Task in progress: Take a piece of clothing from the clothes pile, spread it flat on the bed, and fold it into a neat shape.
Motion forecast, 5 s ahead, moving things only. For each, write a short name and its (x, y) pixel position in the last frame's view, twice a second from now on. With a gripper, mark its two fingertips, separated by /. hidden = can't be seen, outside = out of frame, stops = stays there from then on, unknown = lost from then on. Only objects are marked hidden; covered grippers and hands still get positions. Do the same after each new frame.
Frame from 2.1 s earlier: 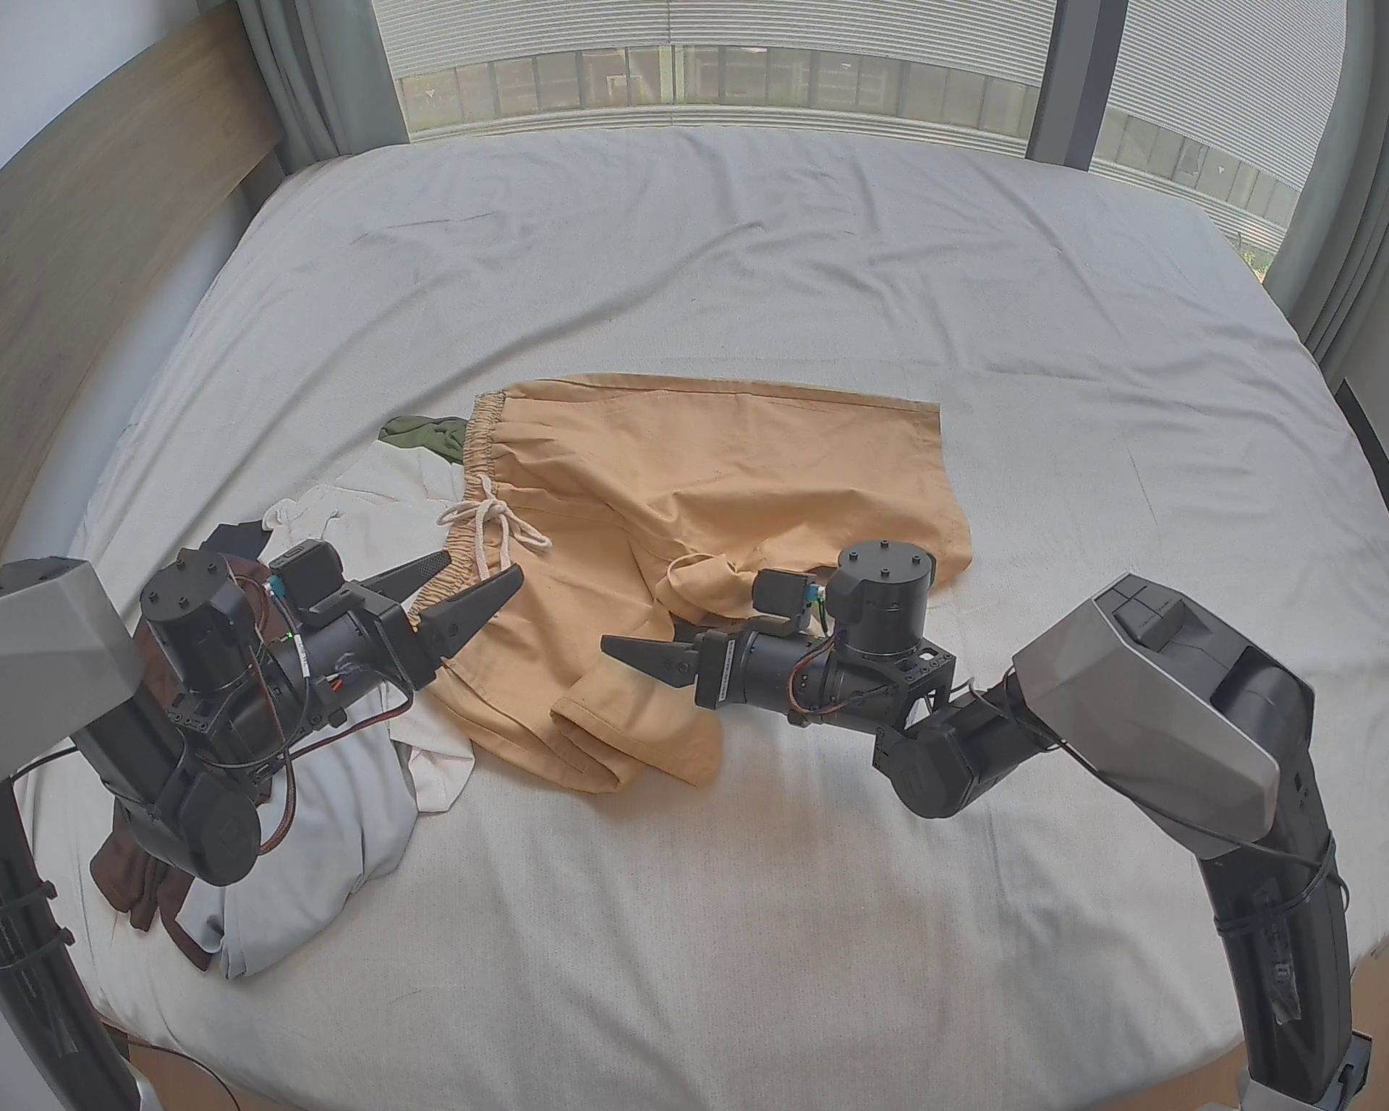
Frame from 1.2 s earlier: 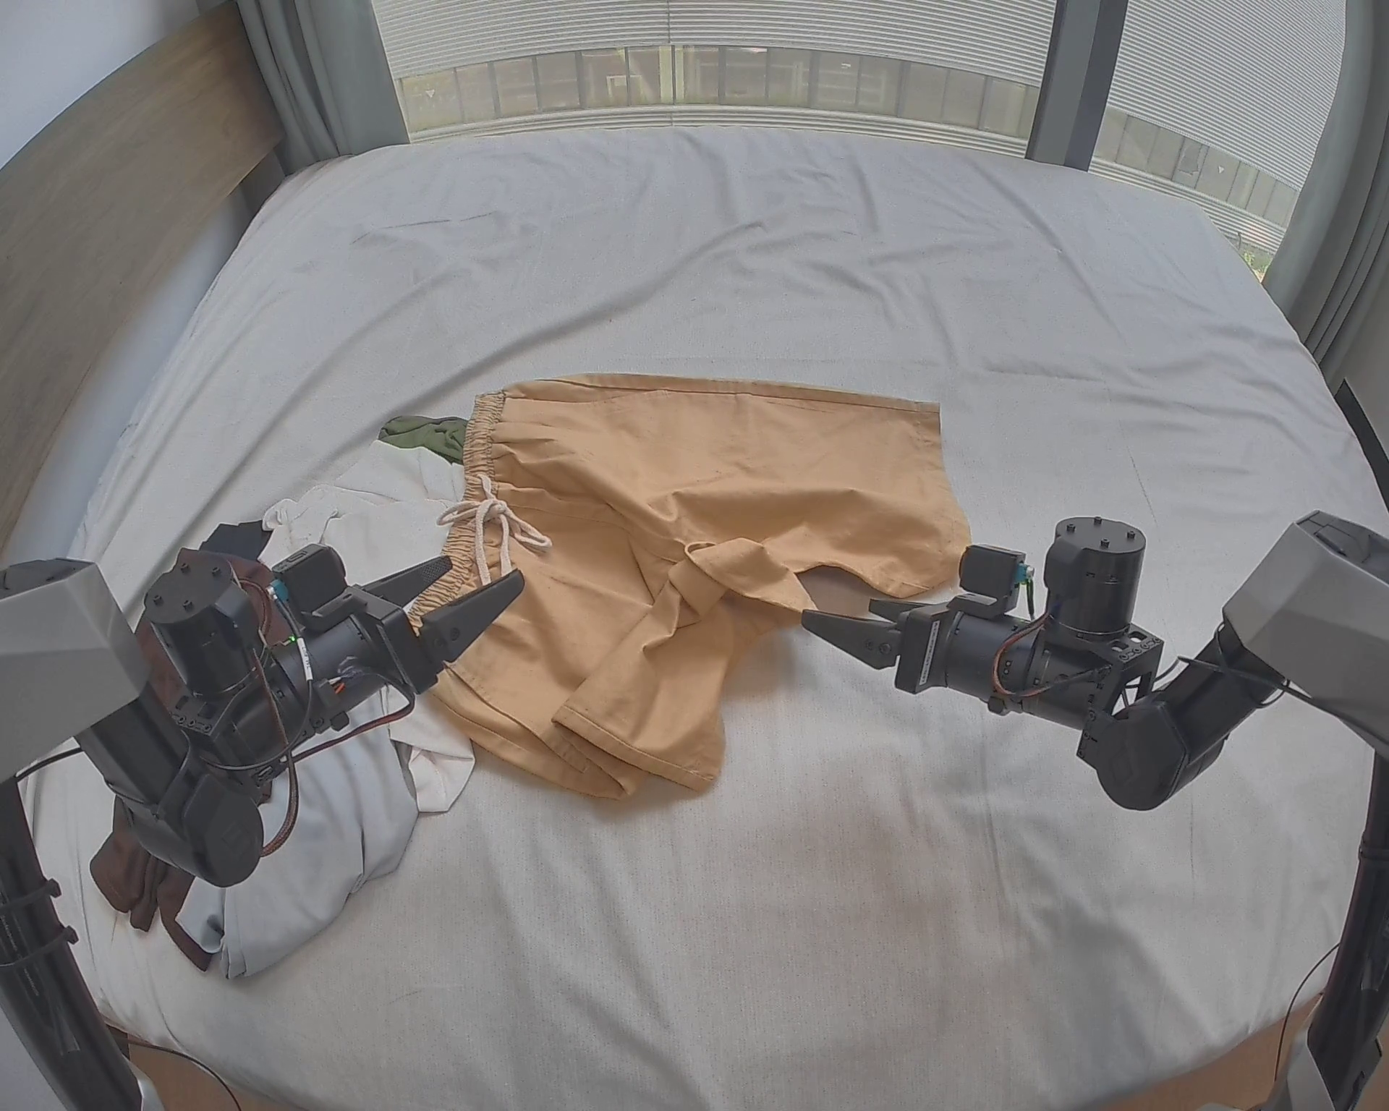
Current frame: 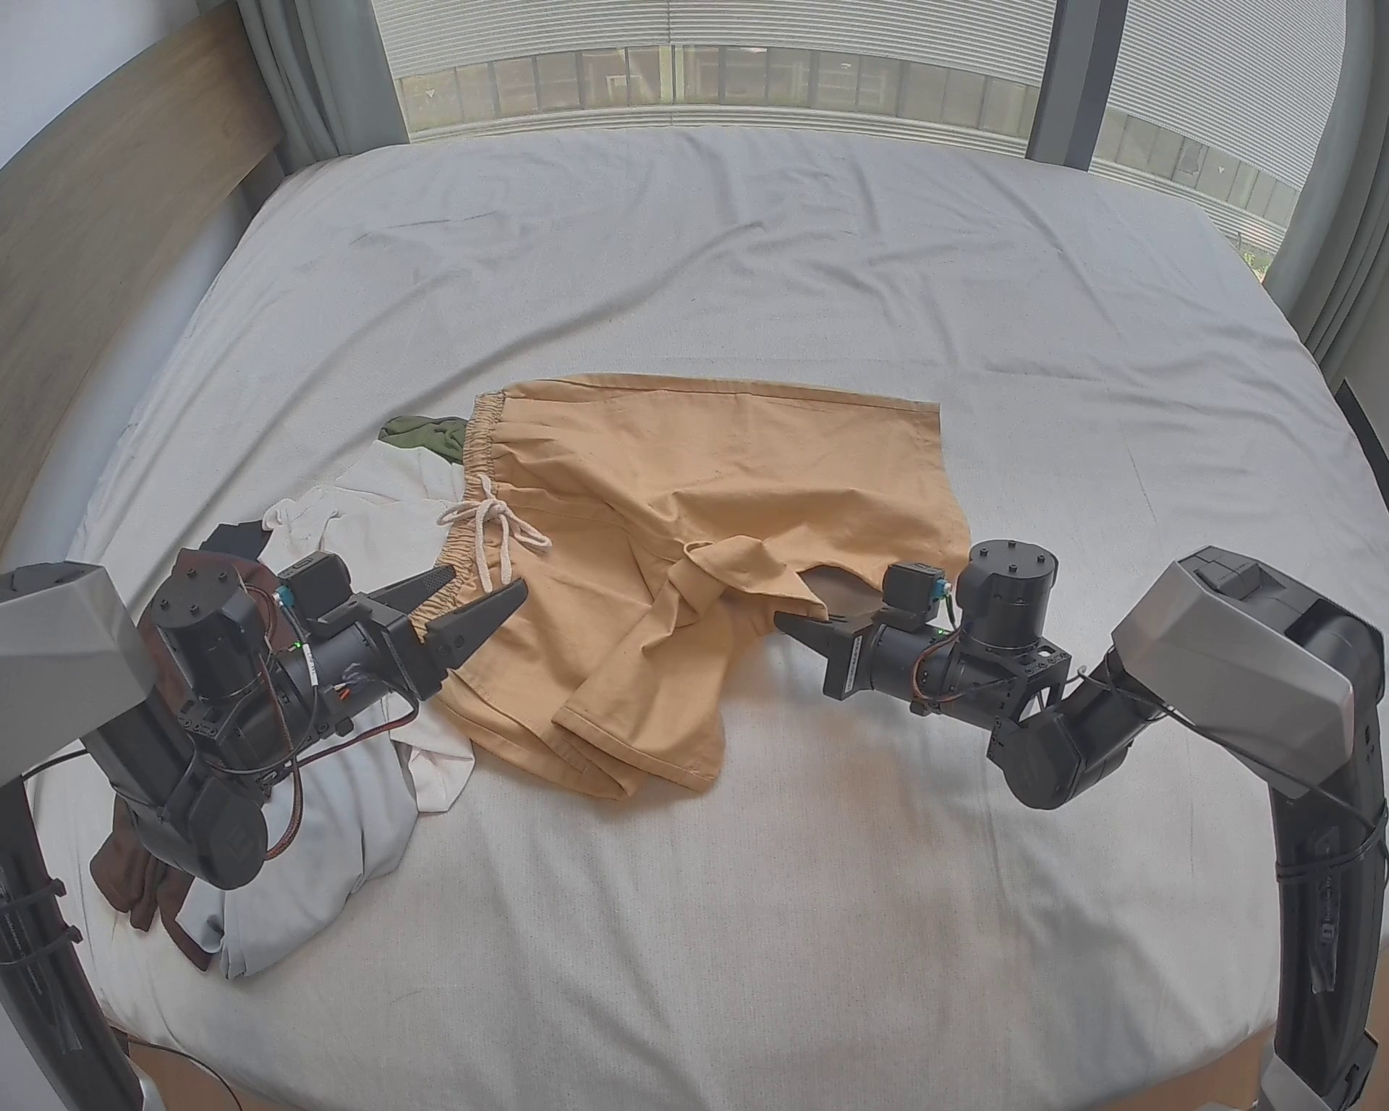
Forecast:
tan drawstring shorts: (664, 555) (671, 562) (697, 586) stops
robot's right gripper: (780, 610)/(786, 608) (813, 651)/(816, 650) (926, 633)/(930, 632) (966, 628)/(969, 628) (964, 587)/(968, 587) (932, 626)/(987, 622) (896, 688)/(954, 680) (842, 732)/(899, 724) (814, 756)/(868, 753) (808, 771)/(860, 770) (843, 761)/(892, 762)

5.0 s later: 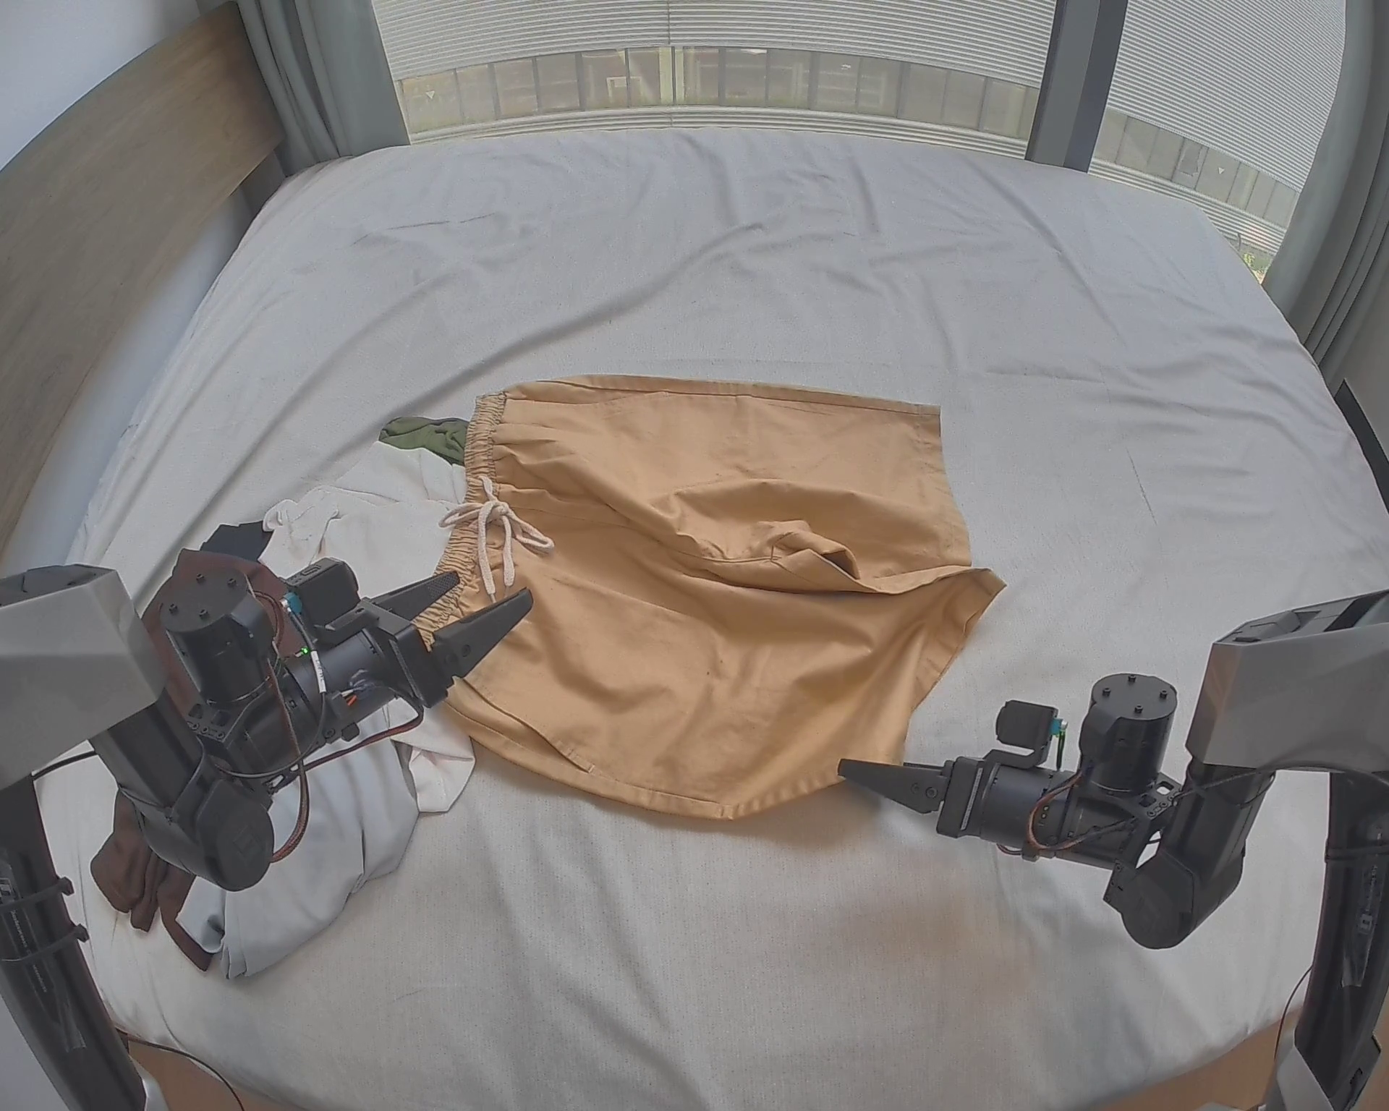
robot's left gripper: (455, 576)/(525, 596) (455, 574)/(524, 595) (455, 575)/(524, 596) (454, 577)/(524, 597) (452, 577)/(522, 597) (454, 579)/(523, 599) (456, 586)/(525, 606) (443, 630)/(509, 645) (416, 660)/(479, 669) (430, 672)/(484, 659) (443, 676)/(498, 661)
robot's right gripper: (843, 761)/(892, 762) (918, 707)/(959, 713) (958, 711)/(997, 720) (900, 786)/(940, 812) (883, 754)/(922, 786) (910, 766)/(914, 769) (946, 787)/(951, 789) (950, 819)/(955, 820) (956, 784)/(1013, 793) (954, 715)/(1011, 727) (955, 703)/(1010, 716)

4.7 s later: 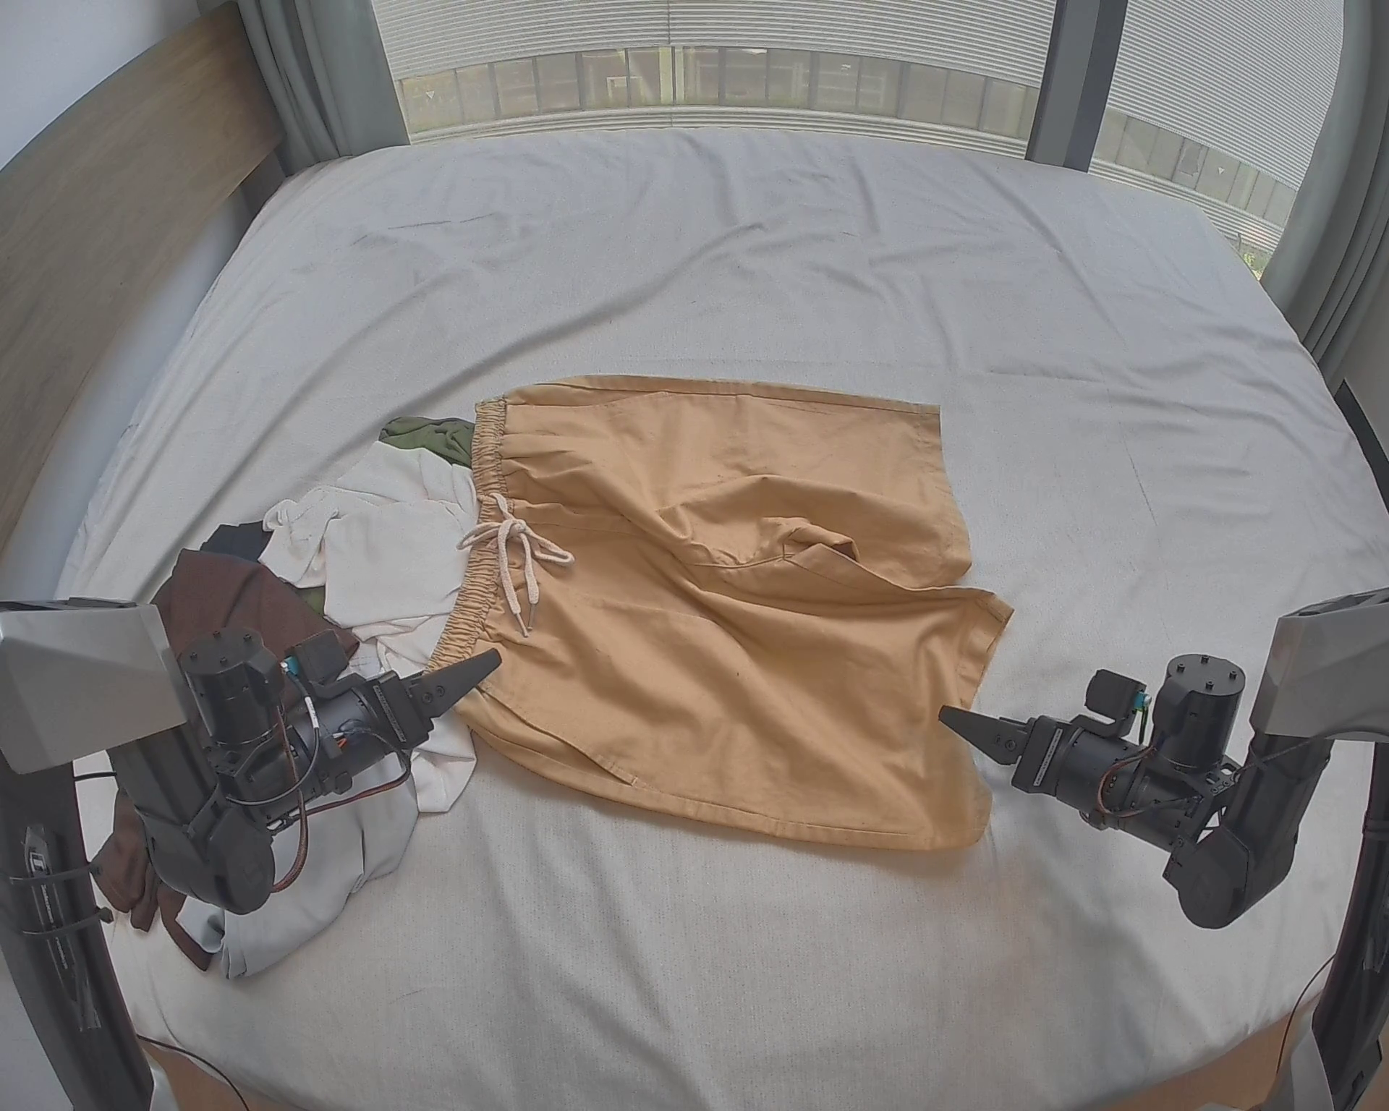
robot's left gripper: (440, 671)/(494, 657) (443, 679)/(492, 666) (438, 671)/(442, 670) (419, 673)/(424, 672) (425, 678)/(429, 677) (427, 685)/(432, 684) stops
robot's right gripper: (947, 706)/(1003, 717) (954, 706)/(1009, 718) (953, 716)/(1009, 728) (944, 742)/(998, 755) (927, 681)/(977, 703) (965, 682)/(969, 684) (991, 659)/(993, 660) (986, 659)/(1003, 672) (950, 756)/(992, 783) (895, 817)/(942, 836) (901, 789)/(945, 813)

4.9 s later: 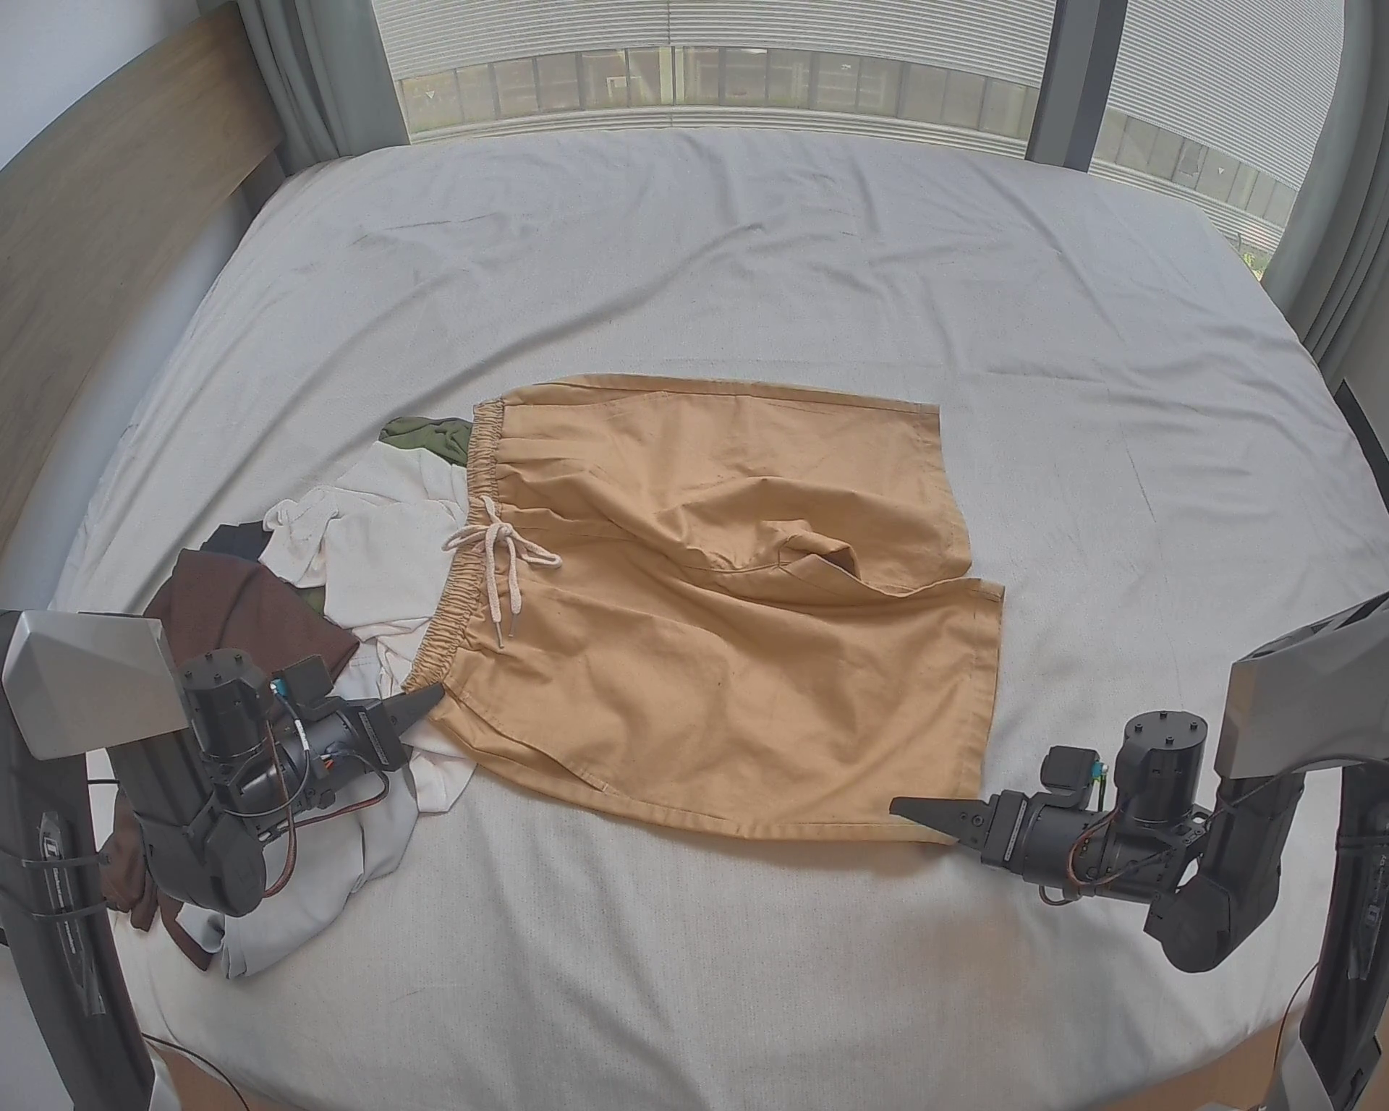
tan drawstring shorts: (716, 605) (716, 604) (716, 602) (715, 600) (714, 599) (715, 602) (723, 617) (728, 647) (729, 667) (729, 685) (729, 695)
robot's left gripper: (436, 690)/(440, 690) (436, 690)/(441, 690) (436, 691)/(440, 690) (436, 691)/(440, 690) (435, 690)/(440, 690) (435, 691)/(440, 691) (436, 741)/(441, 741) (446, 796)/(450, 796) (446, 853)/(451, 854) (448, 897)/(453, 899) (442, 923)/(447, 925)
robot's right gripper: (896, 801)/(941, 823) (917, 770)/(957, 795) (932, 760)/(968, 786) (937, 758)/(971, 783) (955, 774)/(957, 775) (959, 785)/(961, 786) (973, 838)/(976, 840) (988, 887)/(991, 888) (990, 915)/(993, 915) (991, 940)/(994, 940) (992, 953)/(996, 952)

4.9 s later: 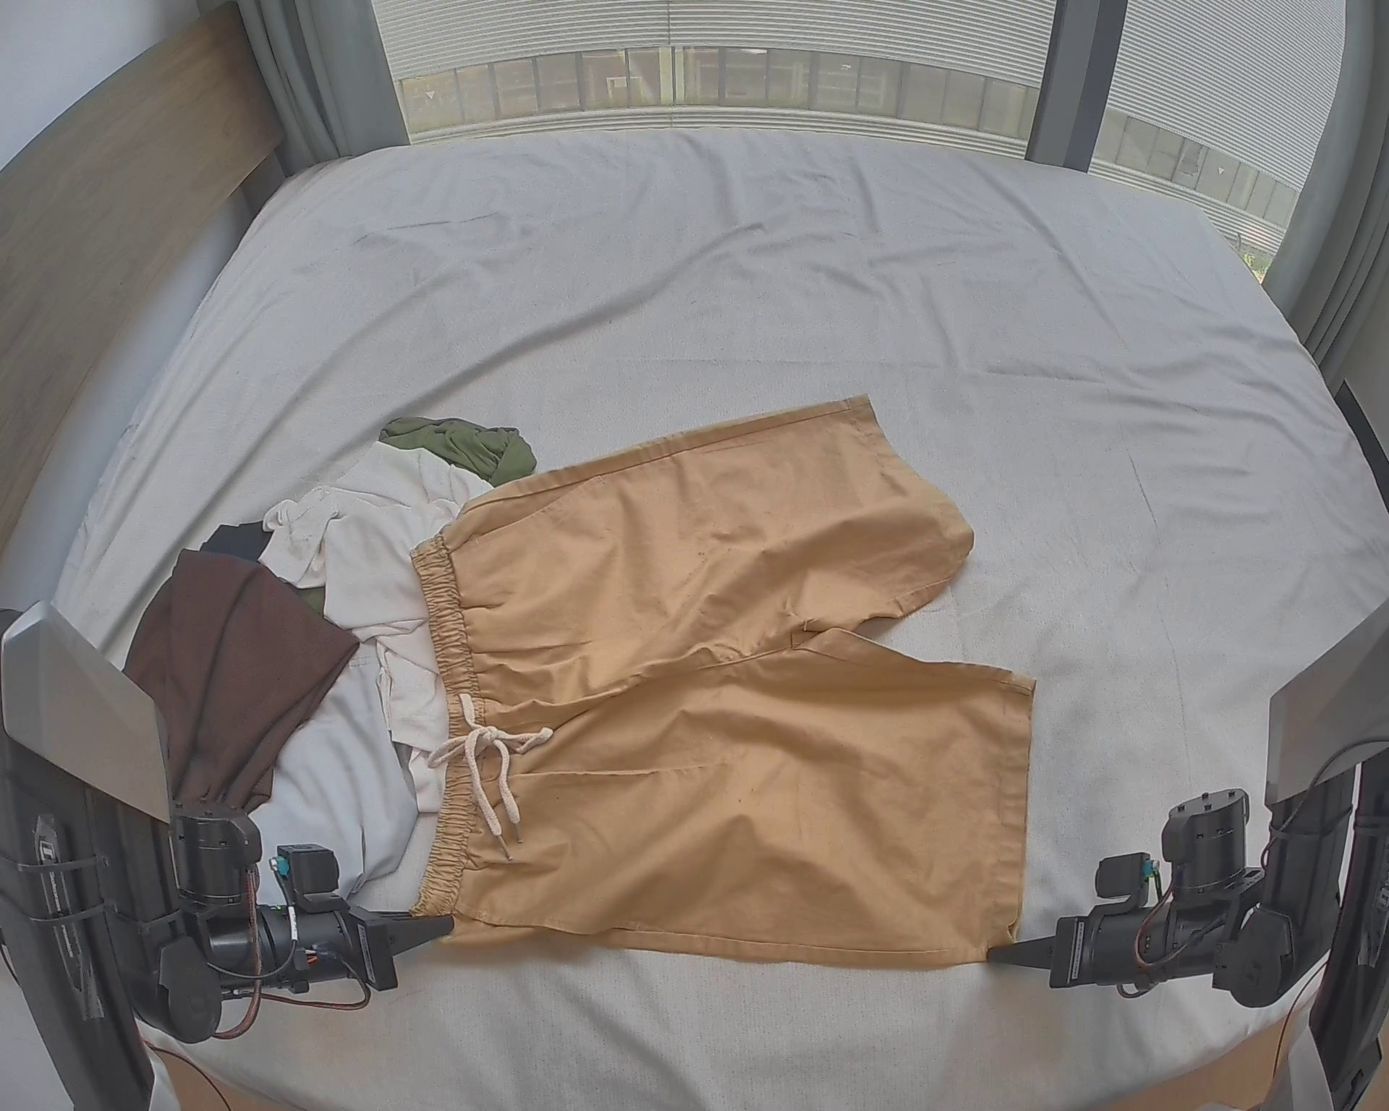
tan drawstring shorts: (729, 699) (726, 679) (722, 660) (718, 640) (722, 624) (731, 599) (728, 576) (714, 557) (709, 542) (708, 532) (708, 528)
robot's left gripper: (444, 921)/(449, 923) (438, 915)/(443, 917) (435, 796)/(439, 797) (424, 720)/(428, 720) (432, 696)/(436, 696) (413, 631)/(417, 630) (402, 600)/(407, 598) (391, 565)/(394, 562) (380, 539)/(384, 535) (383, 524)/(387, 520) (400, 527)/(404, 523)
robot's right gripper: (992, 950)/(995, 950) (995, 931)/(998, 931) (999, 876)/(1002, 876) (994, 757)/(997, 758) (1003, 666)/(1005, 666) (1014, 562)/(1016, 563) (1017, 458)/(1019, 460) (1009, 416)/(1011, 418) (1001, 368)/(1003, 370) (980, 359)/(982, 362) (960, 345)/(963, 347)

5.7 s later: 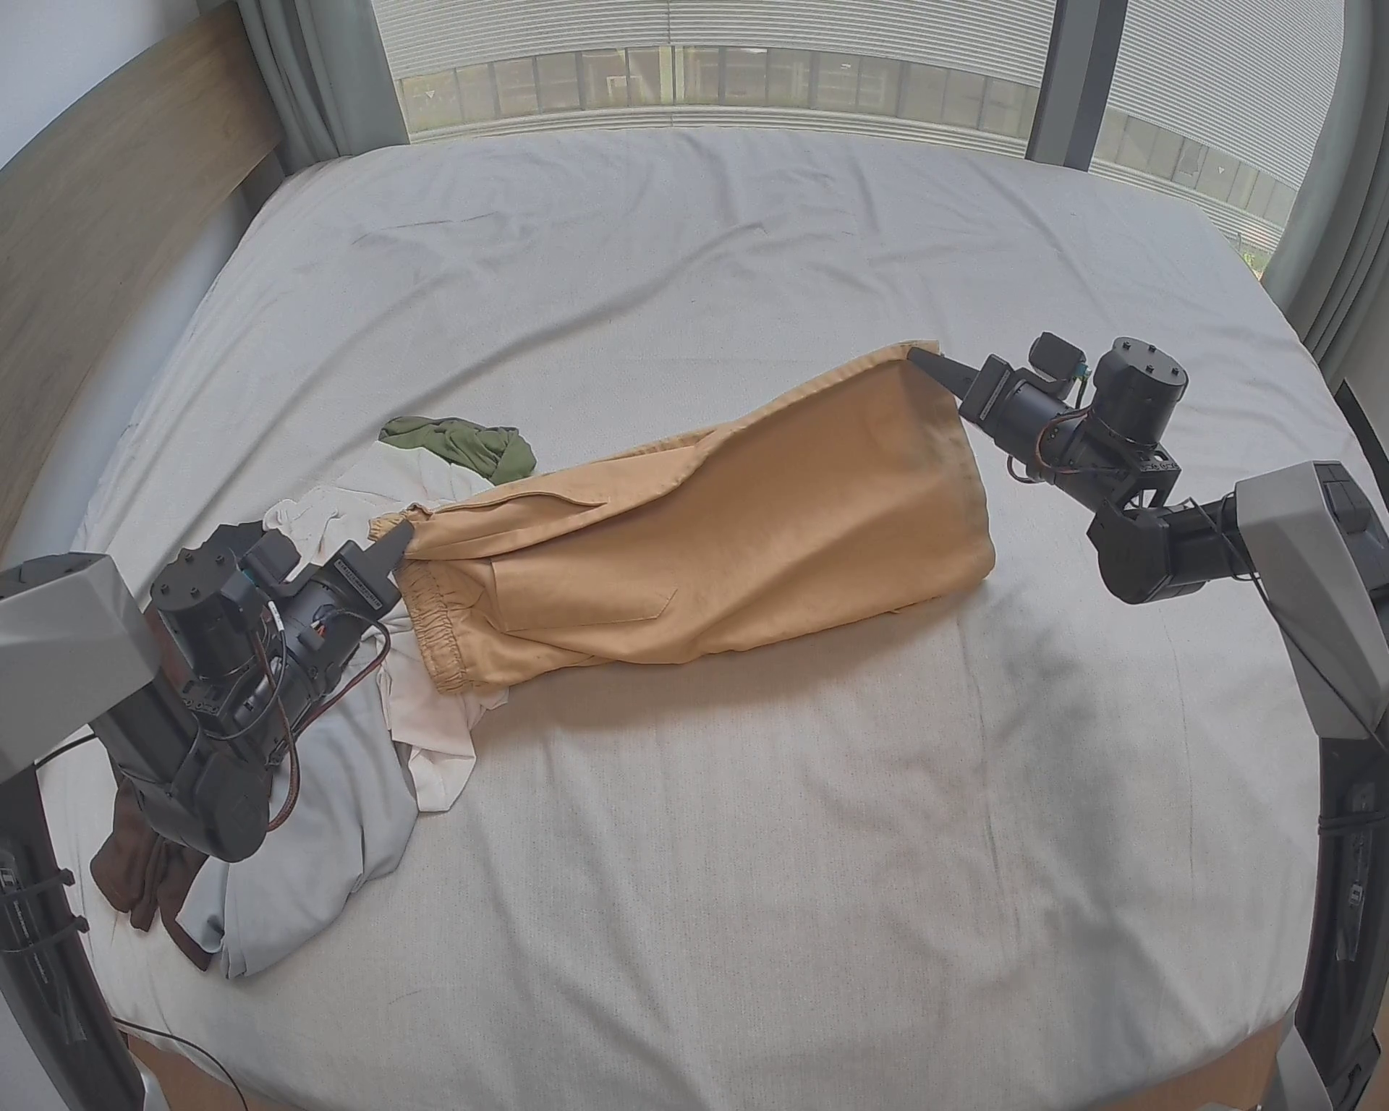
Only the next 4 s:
tan drawstring shorts: (697, 534) (690, 560) stops
robot's left gripper: (400, 530)/(405, 526) (338, 510)/(387, 451) (342, 519)/(391, 460) (380, 558)/(429, 508) (414, 606)/(473, 575) (417, 619)/(476, 588) stops
robot's right gripper: (915, 349)/(917, 351) (885, 304)/(928, 336) (887, 381)/(935, 413) (897, 482)/(952, 520) (887, 552)/(947, 587) (867, 574)/(926, 609) (860, 582)/(917, 622) (859, 588)/(916, 628) (825, 547)/(881, 581)

